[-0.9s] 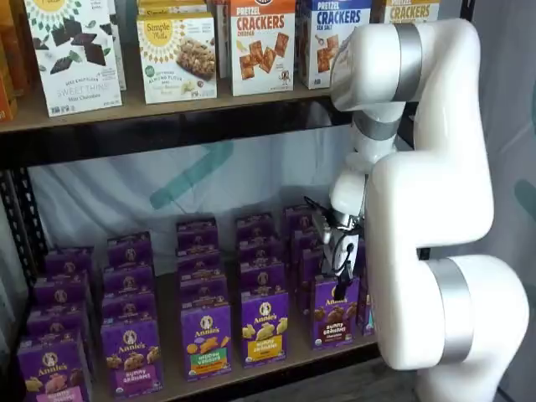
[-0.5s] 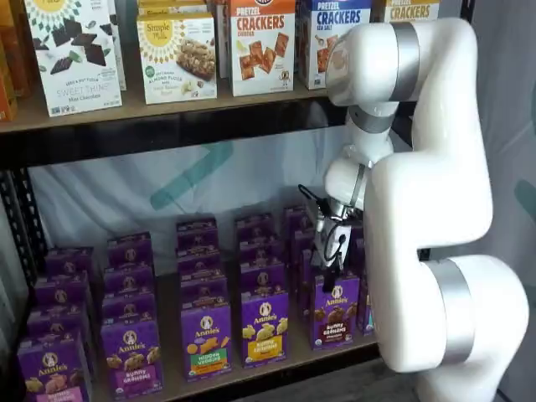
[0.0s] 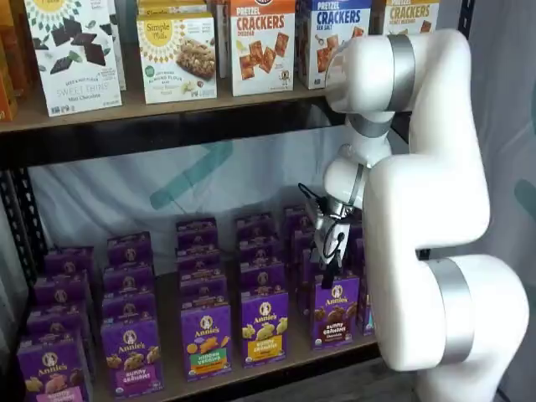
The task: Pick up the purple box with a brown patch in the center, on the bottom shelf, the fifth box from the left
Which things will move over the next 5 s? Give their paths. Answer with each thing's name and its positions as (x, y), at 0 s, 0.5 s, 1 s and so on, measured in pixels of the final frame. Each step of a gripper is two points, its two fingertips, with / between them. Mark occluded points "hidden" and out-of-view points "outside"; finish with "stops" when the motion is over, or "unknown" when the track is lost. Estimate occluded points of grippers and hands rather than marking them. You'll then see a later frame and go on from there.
purple box with brown patch: (335, 312) (335, 312) (335, 312) (335, 312) (335, 313) (335, 313) (336, 314) (336, 315) (337, 319) (340, 325) (343, 332)
robot gripper: (326, 288)/(322, 271) (329, 294)/(325, 276) (332, 301)/(328, 282) (335, 306)/(331, 287) (336, 307)/(331, 289) (334, 307)/(331, 291) (333, 306)/(330, 293) (332, 307)/(329, 296) (332, 310)/(330, 299) (335, 316)/(332, 304) (338, 322)/(335, 311)

